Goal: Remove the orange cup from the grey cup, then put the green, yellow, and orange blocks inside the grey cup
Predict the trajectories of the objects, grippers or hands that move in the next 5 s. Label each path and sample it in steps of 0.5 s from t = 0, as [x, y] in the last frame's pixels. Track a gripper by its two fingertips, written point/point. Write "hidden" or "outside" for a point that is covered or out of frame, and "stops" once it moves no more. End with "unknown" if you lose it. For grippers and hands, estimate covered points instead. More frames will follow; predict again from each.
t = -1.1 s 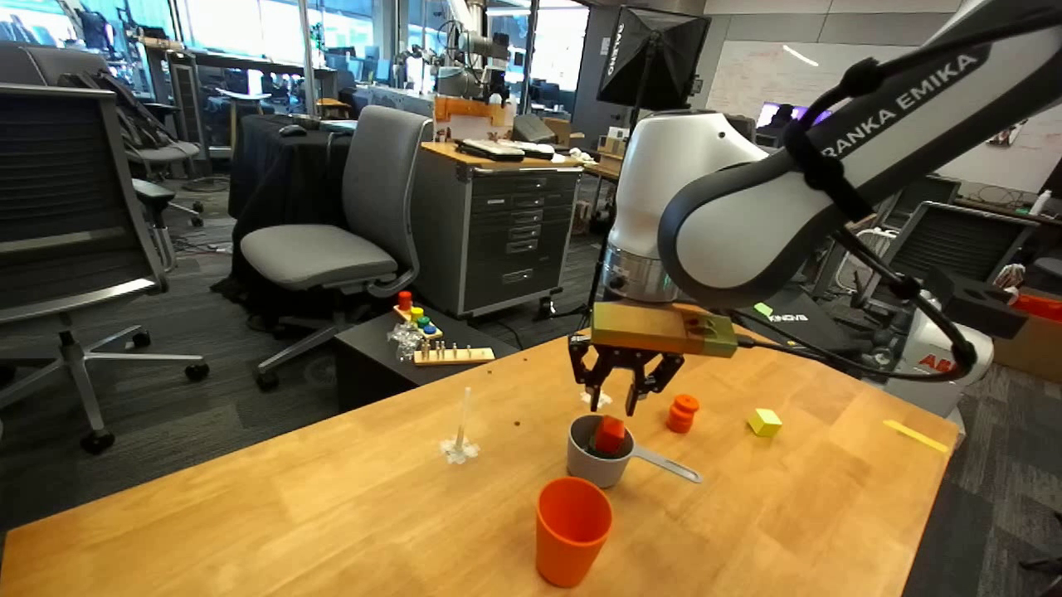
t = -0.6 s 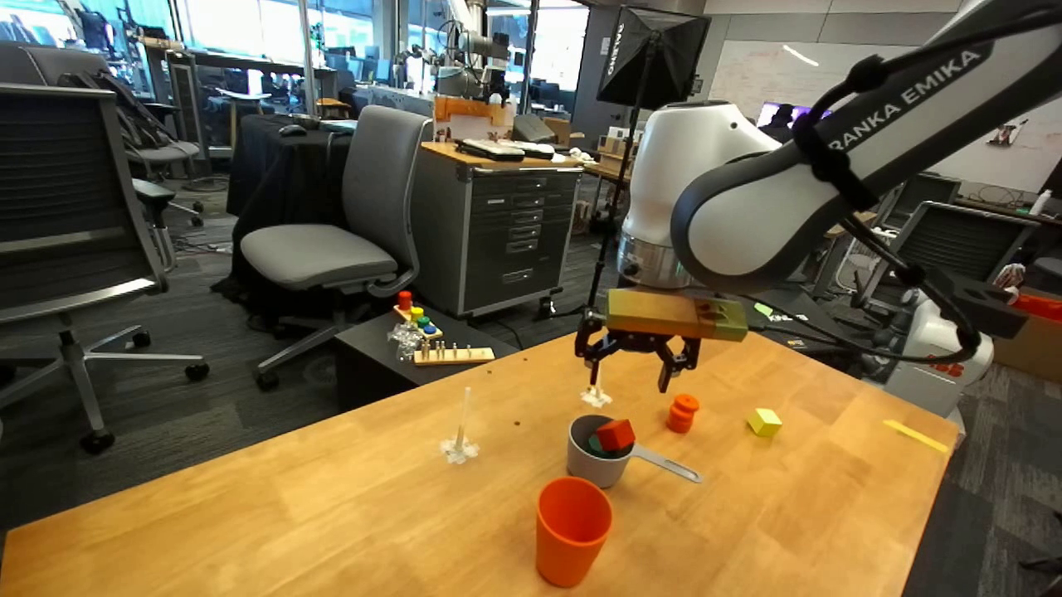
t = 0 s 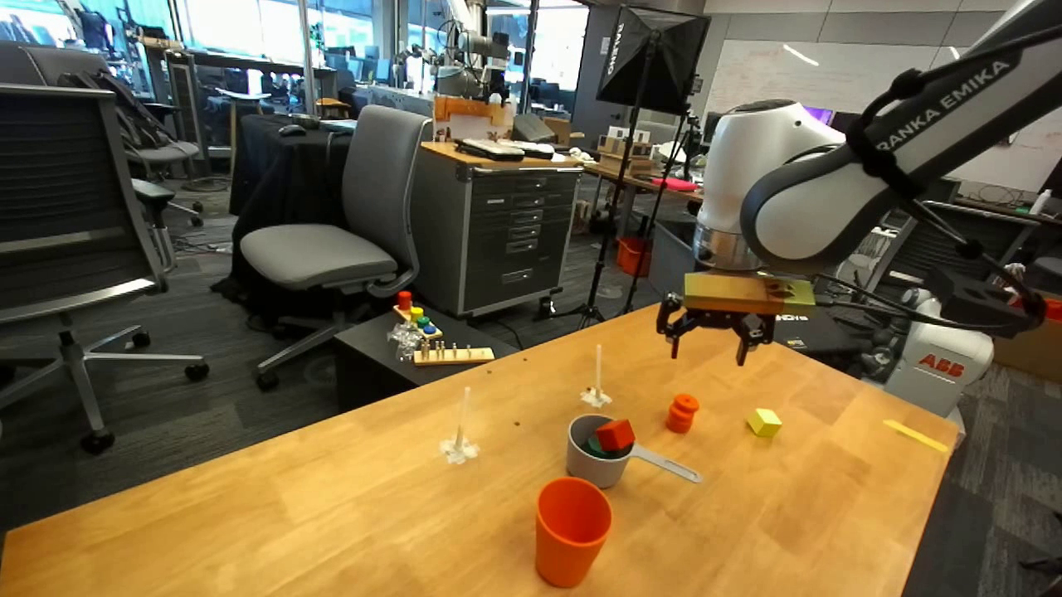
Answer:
yellow block: [765, 423] [765, 423] [765, 423] [764, 423] [762, 424] [760, 425] [760, 425] [759, 424] [748, 421] [737, 417] [723, 395]
gripper: [736, 362]/[675, 356] [780, 391]/[719, 386] [791, 415]/[730, 411] [788, 416]/[729, 413] [792, 421]/[737, 419] [772, 419]/[747, 418] [789, 414]/[738, 421] [787, 413]/[732, 422] [781, 423]/[728, 425] [752, 426]/[731, 424] [729, 413]/[708, 411]

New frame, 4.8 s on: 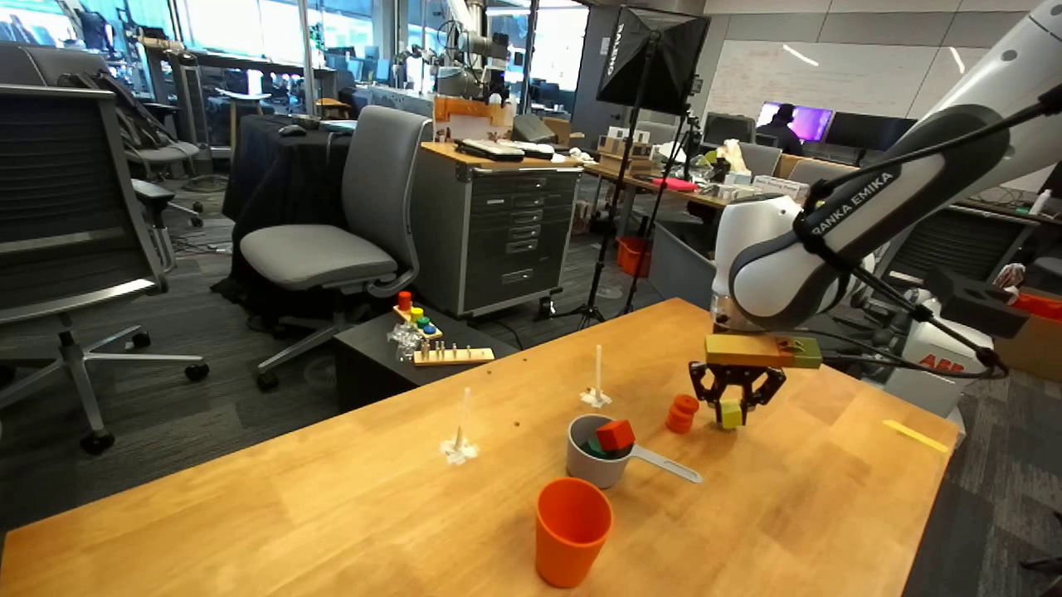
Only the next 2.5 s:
yellow block: [730, 415] [713, 365] [693, 350] [664, 378] [626, 383] [607, 392]
gripper: [741, 422]/[720, 420] [717, 381]/[695, 378] [706, 343]/[683, 340] [673, 388]/[649, 387] [637, 391]/[613, 392] [619, 399]/[596, 401]

